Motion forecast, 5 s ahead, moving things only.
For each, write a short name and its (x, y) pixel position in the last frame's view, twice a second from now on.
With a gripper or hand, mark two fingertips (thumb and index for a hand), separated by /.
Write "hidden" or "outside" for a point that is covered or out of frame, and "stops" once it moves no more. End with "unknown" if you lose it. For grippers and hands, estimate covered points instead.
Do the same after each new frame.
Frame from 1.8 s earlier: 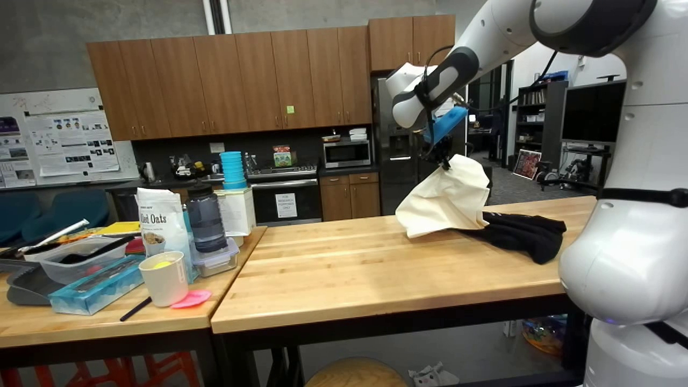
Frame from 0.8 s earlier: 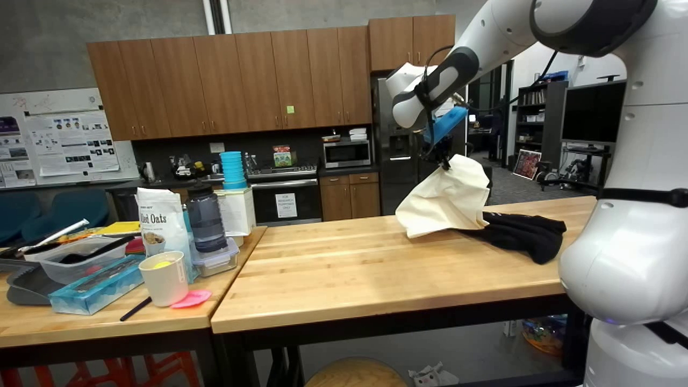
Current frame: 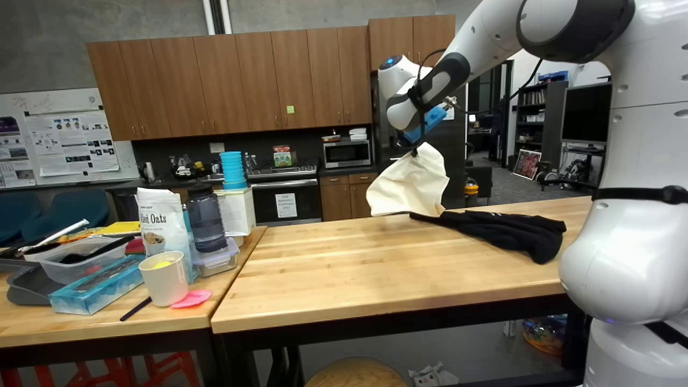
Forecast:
cream cloth bag: (411, 186) (420, 192) (431, 198) (445, 202) (431, 193) (413, 187) stops
gripper: (415, 155)/(415, 155) (410, 156)/(410, 156) (440, 168)/(440, 168) (454, 172)/(454, 172) (432, 159)/(432, 159) (409, 152)/(409, 152) stops

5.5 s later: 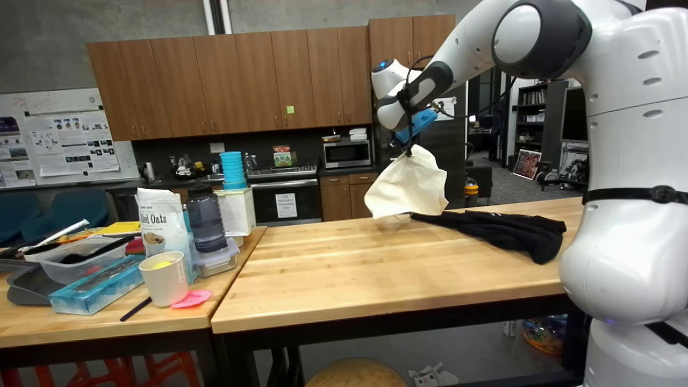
cream cloth bag: (409, 187) (409, 187) (409, 187) (409, 187) (409, 187) (409, 187) (409, 187) (409, 188) (407, 192) (400, 200) (386, 203)
gripper: (410, 155)/(410, 155) (410, 155)/(410, 155) (410, 155)/(410, 155) (410, 155)/(410, 155) (410, 155)/(410, 155) (410, 155)/(410, 155) (410, 155)/(410, 155) (410, 155)/(410, 155) (409, 161)/(409, 161) (399, 168)/(399, 168) (374, 171)/(374, 171)

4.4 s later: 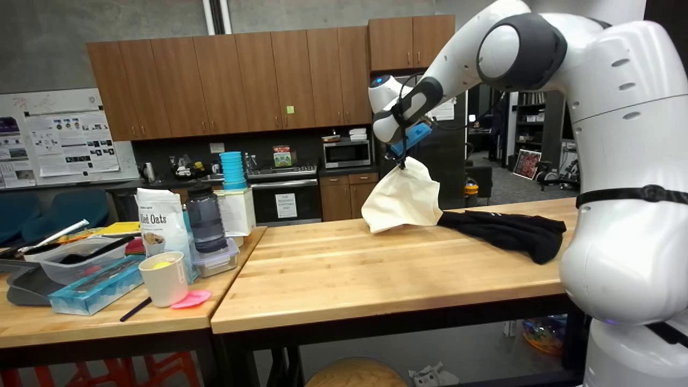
cream cloth bag: (403, 199) (388, 202) (374, 206) (372, 209) (370, 217) (368, 227) (366, 236) (375, 236) (382, 232) (388, 227) (393, 222)
gripper: (403, 168)/(403, 168) (378, 169)/(378, 169) (373, 183)/(373, 183) (372, 196)/(372, 196) (364, 212)/(364, 212) (358, 237)/(358, 237) (362, 254)/(362, 254) (370, 254)/(370, 254) (391, 236)/(391, 236) (395, 219)/(395, 219) (395, 219)/(395, 219)

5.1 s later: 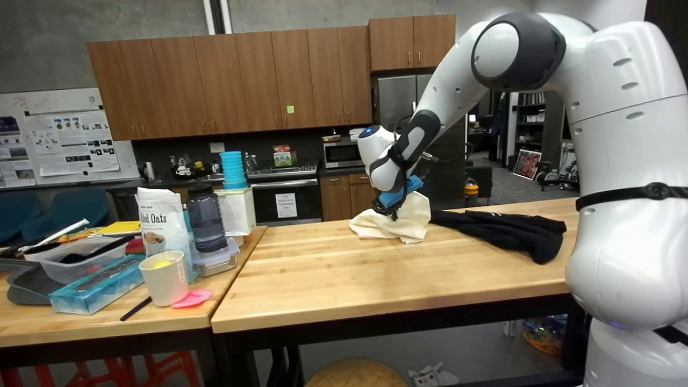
human hand on the right: outside outside outside outside outside outside (11, 233)/(19, 239) (36, 233)/(42, 237) (79, 226)/(83, 230) outside outside

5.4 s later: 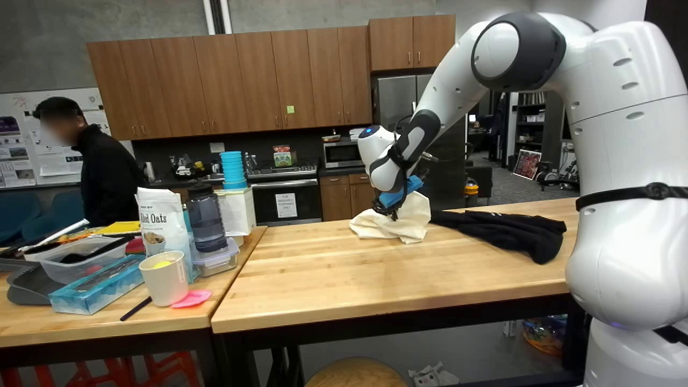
cream cloth bag: (394, 220) (394, 220) (394, 220) (395, 220) (395, 218) (390, 218) (378, 222) (387, 221) (398, 220) (406, 219) (408, 219)
gripper: (395, 219)/(395, 219) (395, 219)/(395, 219) (395, 219)/(395, 219) (395, 220)/(395, 220) (407, 216)/(407, 216) (386, 208)/(386, 208) (372, 212)/(372, 212) (391, 208)/(391, 208) (410, 203)/(410, 203) stops

